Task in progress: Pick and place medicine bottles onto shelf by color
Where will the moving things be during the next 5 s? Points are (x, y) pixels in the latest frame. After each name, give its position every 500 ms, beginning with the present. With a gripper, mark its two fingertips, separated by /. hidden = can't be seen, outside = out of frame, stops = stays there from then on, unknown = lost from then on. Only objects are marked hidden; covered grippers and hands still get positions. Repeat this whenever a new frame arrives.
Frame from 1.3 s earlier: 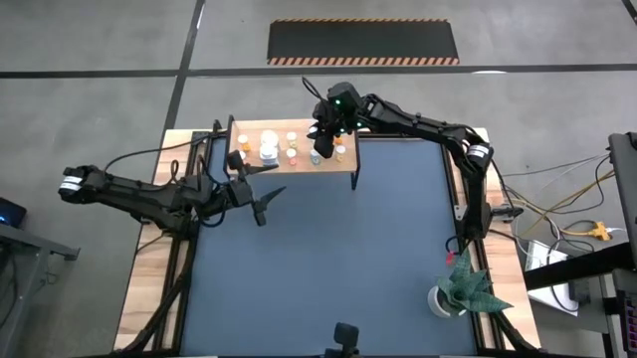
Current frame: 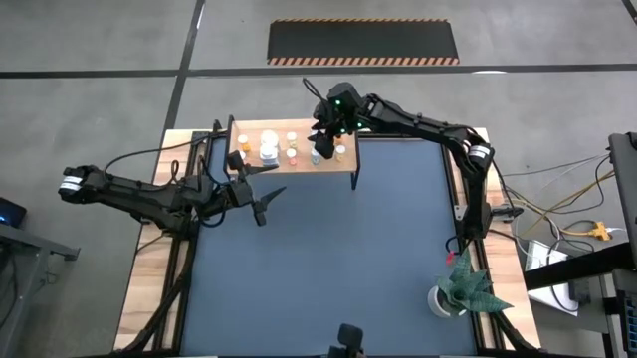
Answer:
robot's left gripper: (279, 167)/(285, 185) (279, 167)/(286, 185) (283, 220)/(281, 239) (265, 223)/(263, 239) (254, 220)/(254, 223) (244, 217)/(244, 217) (247, 222)/(247, 223) (249, 225)/(249, 225) (251, 226)/(251, 226) stops
robot's right gripper: (307, 136)/(310, 127) (316, 131)/(317, 126) (332, 193)/(332, 193) (366, 229)/(366, 229) (383, 211)/(383, 211) (398, 208)/(398, 208) (409, 208)/(409, 208) stops

